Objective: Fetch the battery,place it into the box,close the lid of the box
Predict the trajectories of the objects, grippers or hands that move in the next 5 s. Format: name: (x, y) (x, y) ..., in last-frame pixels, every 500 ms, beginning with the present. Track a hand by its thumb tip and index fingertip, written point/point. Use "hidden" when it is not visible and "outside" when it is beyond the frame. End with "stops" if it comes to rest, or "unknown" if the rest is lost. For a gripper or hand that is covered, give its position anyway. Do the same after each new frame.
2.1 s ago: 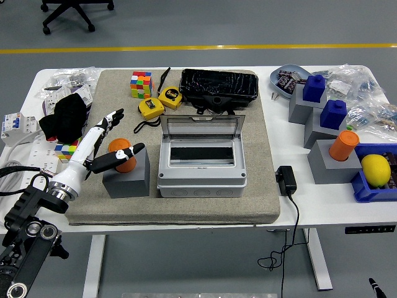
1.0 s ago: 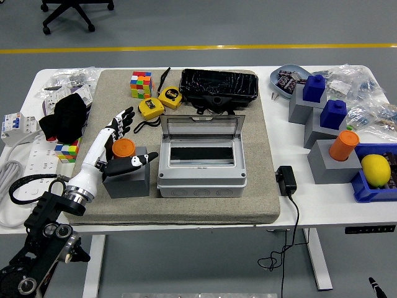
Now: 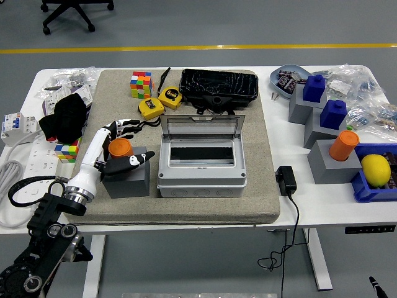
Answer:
orange cylindrical battery: (123, 155) (123, 155) (122, 156) (120, 159) (118, 160) (113, 154) (116, 145) (142, 143) (173, 150) (185, 149) (195, 147)
gray block with round socket: (127, 173) (127, 173) (126, 175) (124, 178) (123, 180) stops
left robot hand: (154, 153)/(140, 122) (154, 155)/(142, 128) (154, 155)/(140, 138) (153, 155)/(136, 145) (153, 154)/(135, 145) (148, 145)/(128, 138) (153, 136)/(133, 130) (183, 142)/(163, 135) (214, 159)/(194, 146) (224, 161)/(204, 144) (235, 159)/(214, 140)
human hand on the left: outside outside outside (48, 45)/(45, 50) (104, 51)/(102, 56) (154, 34)/(154, 37) (157, 41)/(159, 44) (158, 44)/(160, 48) (158, 44)/(161, 48) (158, 43)/(160, 46) (157, 40)/(159, 43)

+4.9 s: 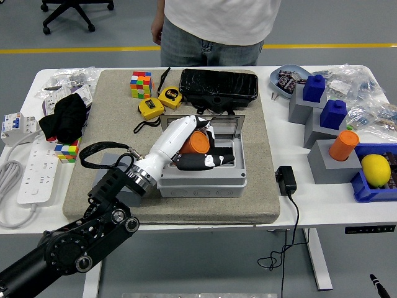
orange cylindrical battery: (193, 146) (201, 151) (207, 147) (201, 143) (199, 144) (201, 147) (201, 148) (203, 150) (205, 157) (215, 157) (222, 156)
left robot hand: (234, 158)/(213, 139) (241, 164)/(221, 145) (247, 158)/(227, 138) (242, 153)/(221, 134) (240, 154)/(218, 136) (240, 157)/(220, 139) (240, 158)/(220, 140) (241, 163)/(222, 141) (241, 164)/(233, 137) (247, 161)/(236, 136) (249, 150)/(237, 123)
human hand on the left: (157, 42)/(159, 45) (156, 33)/(158, 36) (153, 31)/(154, 34) (152, 32)/(153, 35) (150, 33)/(152, 36) (149, 35)/(150, 38) (148, 37)/(150, 40) stops
human hand on the right: outside (225, 39)/(229, 43) (221, 71)/(224, 82) (209, 93)/(210, 108) (205, 103)/(204, 120) (206, 104)/(204, 123) (206, 104)/(204, 124) (207, 104)/(204, 124) (207, 104)/(204, 125) stops

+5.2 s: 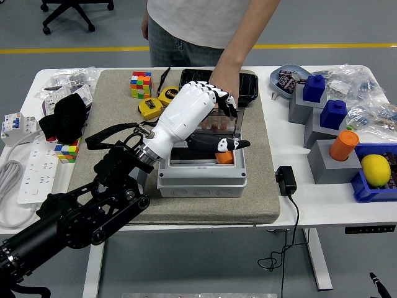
transparent box lid: (202, 123) (202, 123) (202, 123) (203, 131) (203, 143) (202, 151) stops
left robot hand: (249, 143)/(236, 115) (236, 138)/(227, 94) (233, 137)/(220, 97) (234, 149)/(219, 119) (237, 167)/(220, 144) (234, 164)/(218, 143) (194, 117)/(186, 98) (108, 83)/(112, 71) (59, 83)/(71, 79) (58, 94)/(73, 91) (77, 103)/(85, 100)
human hand on the left: (146, 37)/(149, 40) (146, 37)/(149, 40) (146, 37)/(149, 40) (146, 37)/(149, 40) (142, 30)/(144, 33) (135, 19)/(136, 22) outside outside outside outside outside
human hand on the right: (207, 106)/(204, 128) (207, 106)/(204, 128) (207, 106)/(204, 128) (207, 105)/(206, 126) (206, 106)/(206, 124) (171, 84)/(173, 97) (122, 47)/(127, 56) outside outside outside outside

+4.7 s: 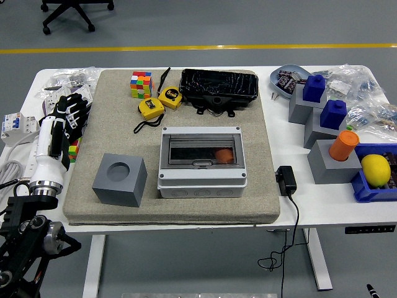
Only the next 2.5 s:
left robot hand: (63, 97)/(78, 95) (86, 107)/(89, 103) (96, 111)/(93, 110) (100, 118)/(99, 120) (105, 126)/(100, 127) (107, 128)/(100, 127)

